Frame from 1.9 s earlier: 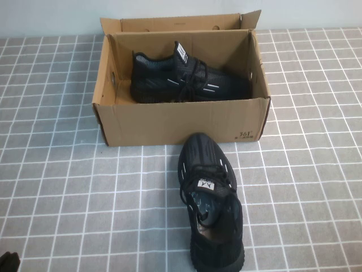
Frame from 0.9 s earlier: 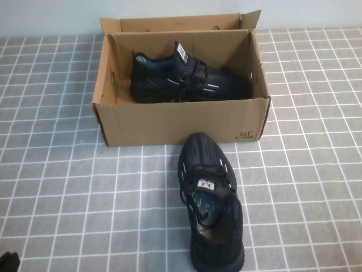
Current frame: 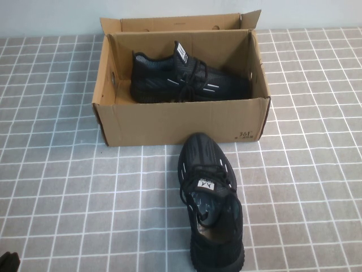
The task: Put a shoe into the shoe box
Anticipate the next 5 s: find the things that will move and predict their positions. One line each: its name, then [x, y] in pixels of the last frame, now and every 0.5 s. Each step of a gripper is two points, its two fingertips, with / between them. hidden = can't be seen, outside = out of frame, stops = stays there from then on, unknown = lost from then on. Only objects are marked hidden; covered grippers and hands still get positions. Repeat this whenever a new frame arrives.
black sneaker: [212, 204] [212, 204] [212, 204] [212, 204] [212, 204] [212, 204] [238, 189] [264, 175] [267, 177] [257, 184] [253, 175]
robot's left gripper: [13, 259]/[13, 259] [13, 259]/[13, 259] [13, 259]/[13, 259] [13, 259]/[13, 259] [13, 259]/[13, 259] [13, 259]/[13, 259] [13, 259]/[13, 259] [13, 259]/[13, 259] [13, 259]/[13, 259] outside [25, 210]/[25, 210]
robot's right gripper: outside [350, 155]/[350, 155] [225, 194]/[226, 191] [201, 201]/[207, 173] [202, 197]/[207, 170] [207, 189]/[208, 185] [243, 129]/[243, 128] [260, 111]/[260, 110] [255, 118]/[255, 117] [246, 127]/[246, 125] [240, 131]/[240, 130]

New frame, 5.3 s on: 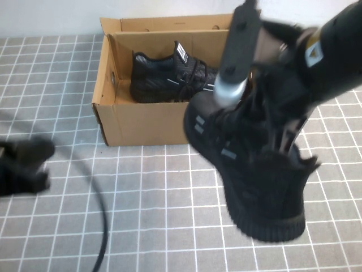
black sneaker: [252, 167] [246, 123] [239, 78] [239, 74] [241, 81] [236, 87] [230, 93] [233, 91] [230, 91] [215, 88] [203, 58]
robot's left gripper: [50, 145]/[50, 145] [118, 86]/[118, 86] [146, 35]/[146, 35] [168, 45]/[168, 45] [180, 46]/[184, 57] [209, 49]/[211, 78] [217, 57]/[219, 80] [220, 66]/[223, 86] [223, 75]/[223, 77] [208, 94]/[208, 95] [201, 25]/[201, 27]
robot's right gripper: [248, 114]/[249, 113] [260, 22]/[260, 21] [230, 25]/[230, 25] [226, 22]/[226, 21] [231, 46]/[231, 45] [224, 45]/[224, 44] [215, 57]/[214, 56] [218, 57]/[218, 56] [220, 58]/[219, 57] [242, 49]/[244, 22] outside

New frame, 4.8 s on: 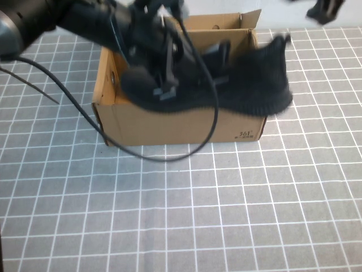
black sneaker: [208, 78] [195, 28] [189, 59] [188, 80] [188, 92] [189, 98] [191, 102] stops
robot's left gripper: [207, 68]/[207, 69] [195, 13]/[196, 15] [193, 47]/[193, 48] [195, 69]/[195, 70] [197, 89]/[197, 90] [197, 94]/[199, 97] [189, 43]/[205, 64] outside outside outside [33, 238]/[33, 238]

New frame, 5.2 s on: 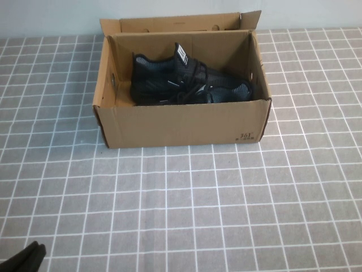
robot's left gripper: [40, 248]/[40, 248] [41, 250]/[41, 250] [41, 251]/[41, 251] [41, 251]/[41, 251] [42, 251]/[42, 251] [43, 254]/[43, 254] [42, 254]/[42, 254] outside [2, 257]/[2, 257] stops

